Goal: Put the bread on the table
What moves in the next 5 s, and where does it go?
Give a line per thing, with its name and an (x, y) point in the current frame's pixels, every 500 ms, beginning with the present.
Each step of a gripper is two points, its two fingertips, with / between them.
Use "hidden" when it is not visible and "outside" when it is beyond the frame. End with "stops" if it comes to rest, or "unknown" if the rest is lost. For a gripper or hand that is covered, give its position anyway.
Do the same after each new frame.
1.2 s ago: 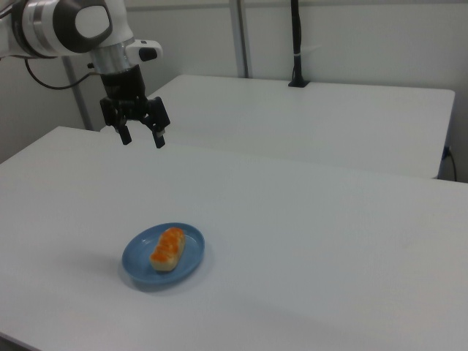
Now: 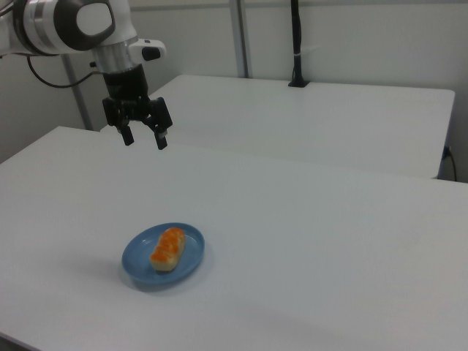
orange-topped bread roll: (167, 249) (167, 249) (167, 249) (168, 250) (169, 251) (157, 238) (141, 220) (115, 217) (83, 228) stops
gripper: (164, 148)/(133, 145) (162, 148)/(132, 145) (160, 148)/(128, 145) (166, 170)/(134, 167) (191, 243)/(160, 239) (184, 257)/(162, 255) (167, 239)/(155, 238) (114, 215)/(102, 214) (95, 230)/(79, 229) (102, 211)/(77, 208) (133, 160)/(105, 158)

